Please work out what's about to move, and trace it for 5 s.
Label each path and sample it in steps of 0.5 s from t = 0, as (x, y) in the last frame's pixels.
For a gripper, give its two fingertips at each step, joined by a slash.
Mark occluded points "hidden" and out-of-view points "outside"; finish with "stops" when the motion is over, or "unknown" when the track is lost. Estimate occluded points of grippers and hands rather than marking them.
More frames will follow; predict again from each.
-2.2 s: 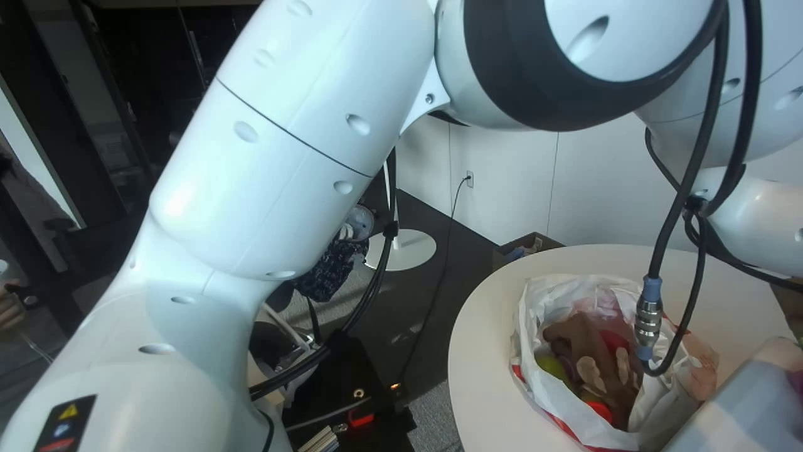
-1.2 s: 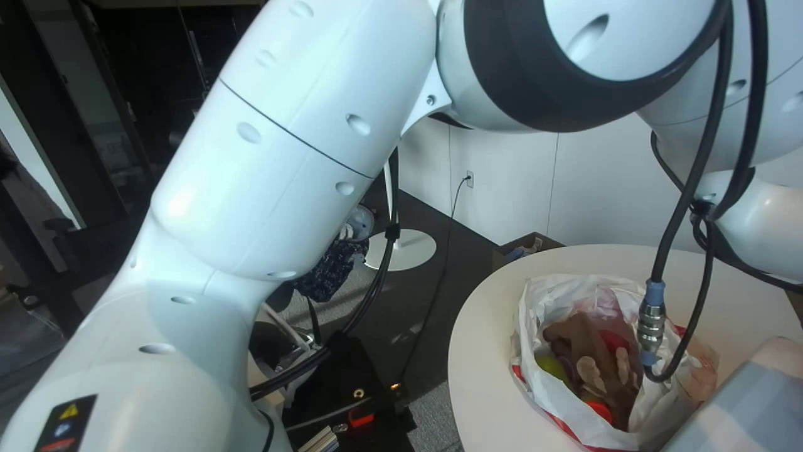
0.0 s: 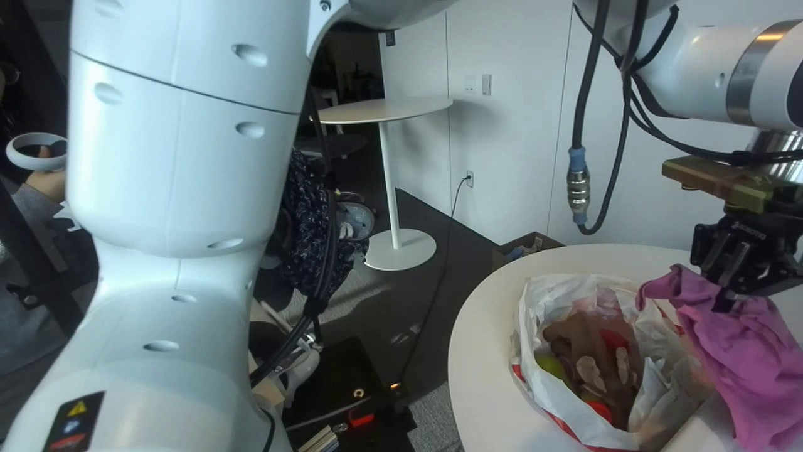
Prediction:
pink cloth: (745, 359) (702, 356) (658, 353) (624, 349) stops
gripper: (720, 314)/(710, 307) (640, 283)/(632, 279) (617, 294)/(609, 291) (596, 318)/(590, 314) (602, 327)/(596, 323) (618, 343)/(598, 328) (651, 328)/(618, 300) (780, 390)/(745, 346) outside outside outside

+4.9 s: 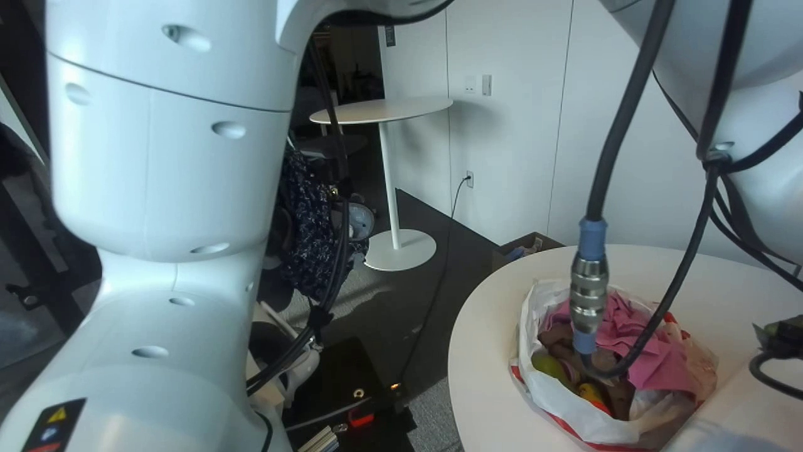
orange: hidden hidden hidden hidden (725, 359) (679, 356) (626, 352) (600, 355) (573, 359) (571, 379) (573, 382)
gripper: outside outside outside outside (733, 389)/(732, 358) (670, 357)/(651, 329) (639, 371)/(606, 344) (618, 356)/(576, 336) (596, 373)/(552, 357) (599, 380)/(547, 362) (646, 373)/(589, 349)

